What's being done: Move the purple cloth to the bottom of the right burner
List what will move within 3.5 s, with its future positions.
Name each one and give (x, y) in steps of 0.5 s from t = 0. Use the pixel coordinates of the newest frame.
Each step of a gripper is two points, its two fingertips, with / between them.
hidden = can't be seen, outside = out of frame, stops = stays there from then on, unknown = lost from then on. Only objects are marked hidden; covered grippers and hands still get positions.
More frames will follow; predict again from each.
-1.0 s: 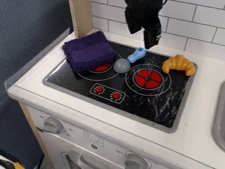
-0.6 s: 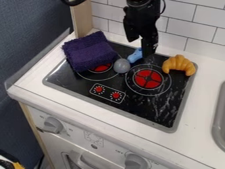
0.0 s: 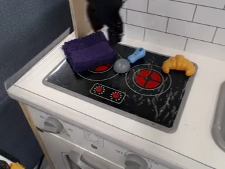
purple cloth: (89, 52) (89, 52) (89, 52) (97, 59) (125, 72) (148, 92) (150, 104) (148, 111)
gray spoon with blue handle: (129, 61) (129, 61) (129, 61) (134, 62) (154, 64) (174, 70) (178, 72) (178, 72)
toy croissant: (179, 65) (179, 65) (179, 65) (180, 65) (186, 64) (191, 64) stops
black robot gripper: (97, 30)/(113, 46) (75, 39)/(92, 50) (72, 46)/(88, 56) (80, 52)/(95, 65) (108, 64)/(123, 80) (131, 82)/(144, 102) (131, 91)/(143, 113) (127, 96)/(139, 120)

